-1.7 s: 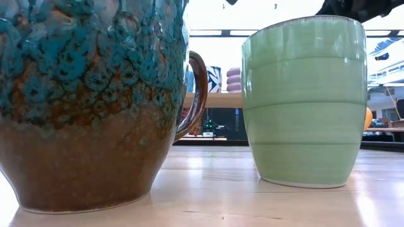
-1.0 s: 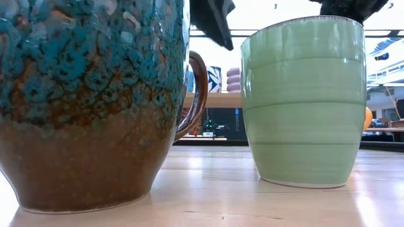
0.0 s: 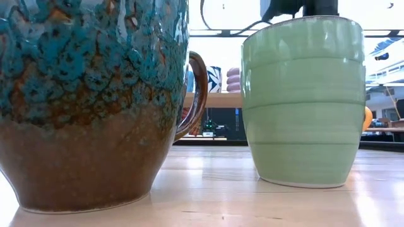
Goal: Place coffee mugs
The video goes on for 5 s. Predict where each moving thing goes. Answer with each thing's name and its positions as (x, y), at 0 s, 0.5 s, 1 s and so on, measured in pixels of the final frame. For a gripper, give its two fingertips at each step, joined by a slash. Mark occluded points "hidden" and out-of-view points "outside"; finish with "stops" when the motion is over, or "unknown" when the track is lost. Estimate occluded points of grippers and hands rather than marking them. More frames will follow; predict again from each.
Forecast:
yellow mug: (346, 122) hidden hidden hidden (241, 67) (243, 71) (246, 75) stops
robot's left gripper: (162, 53)/(157, 51) (154, 57)/(151, 55) (158, 57)/(154, 54) (160, 51)/(156, 49) (160, 51)/(157, 48) (160, 53)/(156, 50) (159, 54)/(156, 51) (159, 54)/(156, 51) (159, 55)/(155, 52) (156, 60)/(152, 57) (157, 58)/(153, 54)
robot's right gripper: (317, 100)/(317, 102) (315, 107)/(315, 108) (289, 91)/(290, 91) (262, 58)/(263, 59) (235, 49)/(236, 49) (235, 54)/(236, 55) (238, 61)/(238, 61) (238, 63)/(243, 64) (238, 53)/(245, 55) (258, 47)/(264, 47) (275, 64)/(281, 63)

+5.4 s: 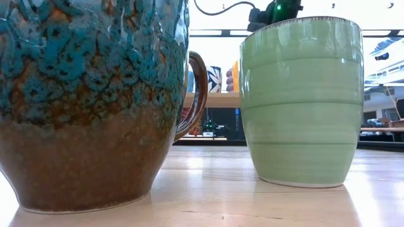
robot's left gripper: (157, 58)/(153, 54) (157, 58)/(153, 54) (157, 58)/(153, 54) (159, 36)/(153, 28) (162, 50)/(161, 41) outside outside outside outside outside outside
robot's right gripper: (266, 66)/(273, 66) (258, 63)/(265, 64) (248, 36)/(254, 39) (262, 38)/(266, 39) (263, 45)/(267, 43) (268, 44)/(274, 41) (236, 30)/(240, 29) outside/(212, 5) outside/(234, 2) (252, 6)/(249, 13) (251, 6)/(248, 13)

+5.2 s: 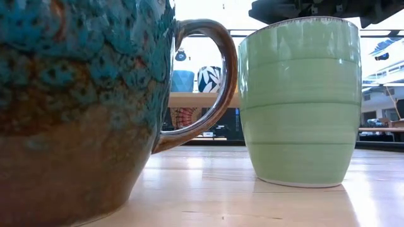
teal and brown glazed mug: (85, 103) (85, 103) (85, 103) (96, 95) (106, 88) (121, 83) (152, 88) (183, 93) (194, 115) stops
robot's left gripper: outside outside outside (15, 14)/outside (29, 40)/(4, 37) (100, 61)/(96, 60) (150, 77)/(147, 76) (173, 73)/(171, 73) (185, 96)/(183, 95) (187, 99)/(181, 98) (207, 79)/(207, 73)
robot's right gripper: (251, 6)/(248, 13) (251, 7)/(248, 14) (252, 4)/(248, 11) (252, 6)/(249, 14) (253, 8)/(250, 17) (255, 4)/(251, 12) (257, 4)/(253, 13) (260, 10)/(256, 20) stops

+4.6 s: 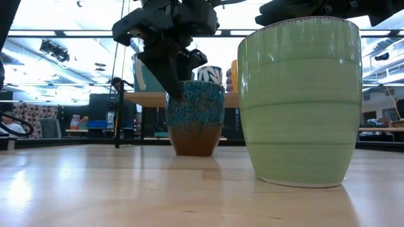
teal and brown glazed mug: (195, 117) (195, 117) (195, 117) (200, 118) (202, 119) (184, 117) (174, 117) (173, 117) (175, 117) (178, 117) (171, 114)
robot's left gripper: (188, 99)/(180, 97) (207, 80)/(210, 73) (218, 82)/(225, 75) (220, 95)/(225, 91) (200, 94)/(199, 93) (169, 84)/(168, 84) (163, 91)/(155, 87) (175, 90)/(175, 83) (190, 96)/(195, 92) (183, 97)/(183, 96) (162, 88)/(159, 87)

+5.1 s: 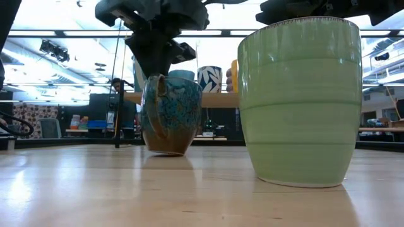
teal and brown glazed mug: (170, 114) (168, 117) (167, 117) (165, 117) (170, 109) (183, 73) (186, 55) (183, 61) (181, 66) (181, 71) (181, 72)
robot's left gripper: (162, 88)/(159, 87) (159, 88)/(150, 84) (180, 68)/(176, 62) (167, 99)/(163, 96) (168, 101)/(167, 100) (182, 58)/(181, 57) (189, 40)/(189, 40) (185, 50)/(186, 50) (182, 60)/(182, 59) (183, 62)/(184, 61) (186, 61)/(187, 60)

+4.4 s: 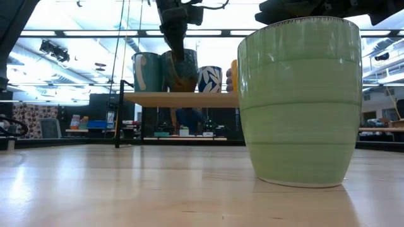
light green ribbed mug: (300, 99) (300, 99) (300, 99) (300, 99) (300, 99) (300, 99) (300, 99) (300, 99) (300, 99) (299, 99) (291, 98)
robot's left gripper: (183, 62)/(183, 61) (185, 61)/(186, 60) (186, 60)/(187, 60) (190, 58)/(190, 59) (191, 57)/(192, 58) (189, 4)/(190, 3) outside (167, 12)/(161, 3) (154, 45)/(144, 38) (154, 74)/(143, 72) (155, 78)/(145, 76)
robot's right gripper: (259, 8)/(255, 17) (259, 9)/(255, 18) (259, 9)/(255, 19) (259, 9)/(255, 19) (259, 9)/(255, 19) (259, 10)/(255, 19) (259, 9)/(255, 18) (260, 5)/(256, 15) (279, 37)/(272, 47) (328, 63)/(310, 70) (330, 77)/(304, 84)

